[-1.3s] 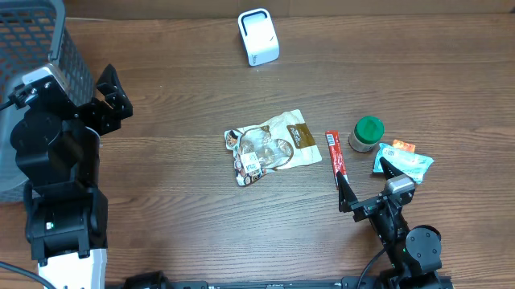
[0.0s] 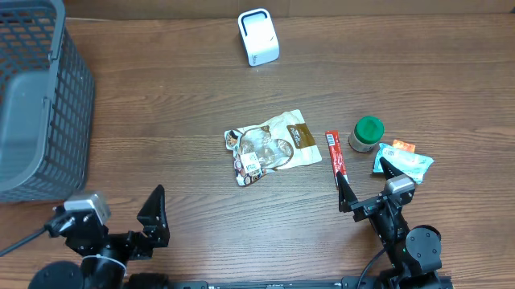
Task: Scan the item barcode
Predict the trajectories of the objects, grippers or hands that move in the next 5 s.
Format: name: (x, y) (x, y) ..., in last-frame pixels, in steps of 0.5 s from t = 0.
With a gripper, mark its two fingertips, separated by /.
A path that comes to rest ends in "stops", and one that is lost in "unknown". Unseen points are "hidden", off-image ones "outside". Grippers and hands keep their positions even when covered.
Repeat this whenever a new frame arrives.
robot's left gripper: (109, 191)/(159, 186) (125, 157)/(175, 171) (119, 155)/(170, 172) (131, 160)/(172, 159) (138, 169)/(180, 169) stops

